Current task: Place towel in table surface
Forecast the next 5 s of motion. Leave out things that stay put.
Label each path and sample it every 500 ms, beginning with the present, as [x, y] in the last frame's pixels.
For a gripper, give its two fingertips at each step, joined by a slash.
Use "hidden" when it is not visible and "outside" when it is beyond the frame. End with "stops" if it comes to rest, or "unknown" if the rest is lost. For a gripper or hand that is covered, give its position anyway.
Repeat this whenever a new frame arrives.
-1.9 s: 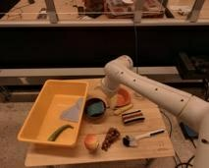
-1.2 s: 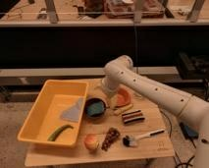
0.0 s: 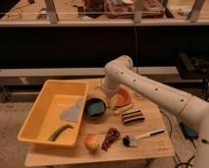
robot's right gripper: [110, 106]/[96, 90] [109, 102]/[94, 86] [97, 89]/[84, 75] [94, 87]/[81, 73] [93, 87]/[80, 73] [81, 91]/[67, 76] [78, 100]/[68, 83] [76, 100]/[67, 83] [76, 105]/[68, 88] [78, 109]/[71, 93] [80, 111]/[72, 95]

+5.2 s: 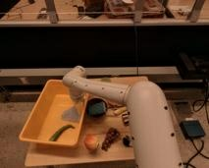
grey towel: [74, 112] [74, 112] [74, 112] [74, 112] [74, 112] [74, 112] [74, 112] [74, 112] [74, 112] [73, 110] [75, 96]
robot's right gripper: [80, 112]/[72, 96] [78, 110]/[73, 101] [74, 104]/[73, 103] [74, 93]/[73, 91] [77, 90]/[71, 81] [80, 101]/[68, 85] [80, 109]/[69, 96] [81, 112]/[71, 98] [80, 111]/[74, 103] [77, 104]/[76, 103] [79, 91]/[78, 90]

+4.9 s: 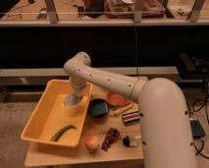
grey towel: [73, 100] [84, 84] [104, 78] [121, 80] [125, 82] [138, 86] [142, 90] [142, 91] [143, 96] [143, 103] [144, 103]
robot's right gripper: [78, 94]/[77, 93] [89, 78]/[88, 76] [112, 73]/[111, 72] [127, 76]/[127, 75] [128, 76]/[128, 74] [145, 81]/[145, 80] [150, 88]/[150, 87] [150, 88]/[149, 87] [151, 93]/[150, 92] [150, 100]/[150, 99] [151, 100]/[150, 99]

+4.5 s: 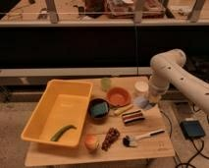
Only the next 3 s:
grey towel: [143, 103] [144, 103] [146, 103] [145, 104] [143, 107] [144, 119] [144, 119]
robot's right gripper: [150, 100]/[150, 99] [151, 100]/[150, 99] [153, 102]/[153, 100] [153, 105]/[152, 98] [151, 113]/[148, 94] [149, 114]/[146, 95] [148, 114]/[146, 96]

